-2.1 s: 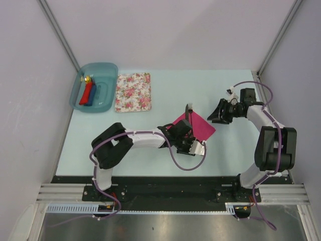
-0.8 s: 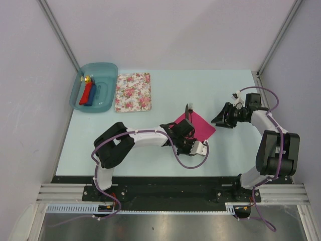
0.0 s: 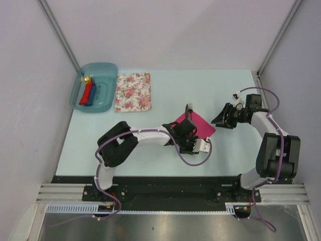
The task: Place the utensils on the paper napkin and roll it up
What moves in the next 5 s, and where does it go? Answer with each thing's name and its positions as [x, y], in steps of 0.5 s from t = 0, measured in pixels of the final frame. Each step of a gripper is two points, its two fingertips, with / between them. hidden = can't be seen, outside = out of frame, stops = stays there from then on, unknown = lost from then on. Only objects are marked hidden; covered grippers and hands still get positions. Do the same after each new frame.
robot's left gripper: [194, 151]/[193, 155] [195, 152]/[195, 152] [194, 155]/[194, 155] [196, 138]/[196, 138] [195, 128]/[195, 128] [193, 128]/[193, 128] [193, 127]/[193, 130] [188, 125]/[190, 127] [193, 131]/[194, 131] [195, 132]/[196, 132] [193, 132]/[193, 132]
robot's right gripper: [212, 122]/[216, 125] [212, 121]/[216, 124] [212, 122]/[216, 124] [212, 121]/[216, 124] [210, 123]/[213, 125] [199, 131]/[202, 133] [197, 138]/[199, 139] stops

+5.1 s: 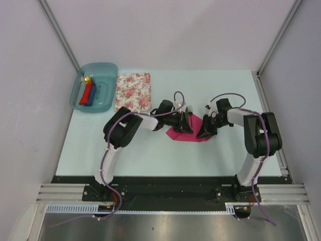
pink paper napkin: [191, 130] [191, 130] [191, 130] [190, 130] [188, 130] [186, 130] [185, 130] stops
robot's left gripper: [193, 132]/[193, 132] [193, 132]/[193, 132] [193, 132]/[193, 132] [193, 132]/[193, 132] [193, 132]/[193, 132] [193, 132]/[193, 132] [189, 130]/[190, 130] [184, 133]/[184, 133] [183, 134]/[183, 134] [182, 134]/[182, 134] [175, 124]/[178, 123]
robot's right gripper: [197, 137]/[198, 137] [204, 128]/[211, 131] [207, 130]/[217, 136] [202, 130]/[207, 136] [201, 131]/[203, 133] [195, 131]/[195, 131] [193, 134]/[193, 134] [191, 132]/[191, 132] [187, 132]/[187, 132] [186, 135]/[186, 135] [179, 132]/[186, 135]

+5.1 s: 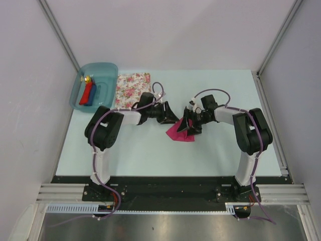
robot's left gripper: [175, 122]/[179, 120] [184, 116]/[187, 115] [187, 123]/[188, 122] [180, 120]/[182, 118] [182, 120]/[184, 118] [180, 128]/[183, 127] [174, 128]/[178, 126] [176, 130]/[179, 128] [176, 131]/[179, 129] [177, 131]/[177, 131] [175, 132]/[175, 132]
robot's right gripper: [178, 131]/[186, 135] [179, 131]/[186, 134] [179, 131]/[185, 134] [178, 131]/[186, 133] [176, 130]/[184, 132] [176, 132]/[184, 134] [177, 132]/[184, 134] [177, 132]/[184, 134] [177, 132]/[184, 134] [177, 132]/[184, 134] [180, 125]/[187, 127]

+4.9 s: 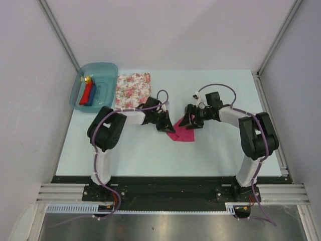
robot's left gripper: [175, 132]/[175, 132] [175, 132]/[175, 132] [175, 132]/[175, 132] [175, 132]/[175, 132] [175, 132]/[175, 132] [175, 131]/[175, 131] [180, 124]/[182, 124] [187, 132]/[187, 132] [185, 134]/[185, 134] stops
robot's right gripper: [179, 126]/[186, 128] [183, 126]/[183, 127] [184, 130]/[184, 130] [183, 128]/[184, 128] stops

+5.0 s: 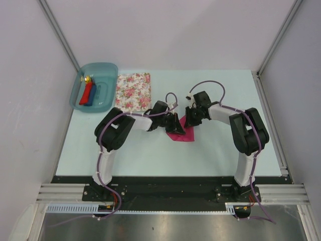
robot's left gripper: [184, 133]/[185, 133] [186, 134]/[186, 134] [185, 133]/[185, 133] [185, 133]/[185, 133] [170, 130]/[176, 128] [163, 133]/[170, 130] [179, 129]/[185, 127] [173, 133]/[177, 131] [176, 132]/[176, 132] [189, 132]/[189, 132] [187, 136]/[187, 136]
robot's right gripper: [185, 127]/[185, 127] [185, 127]/[185, 127] [181, 118]/[183, 118] [185, 126]/[185, 126] stops

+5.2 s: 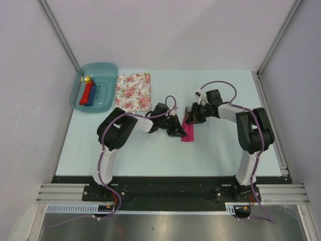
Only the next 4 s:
robot's left gripper: [187, 136]/[187, 136] [187, 135]/[187, 135] [188, 134]/[188, 134] [196, 129]/[196, 129] [196, 133]/[196, 133] [195, 134]/[195, 134] stops
robot's right gripper: [186, 122]/[187, 123] [187, 122]/[187, 122] [187, 125]/[187, 125] [187, 125]/[187, 125] [187, 125]/[187, 125] [190, 117]/[192, 118] [190, 118]/[195, 120] [190, 123]/[193, 124] [192, 126]/[192, 126]

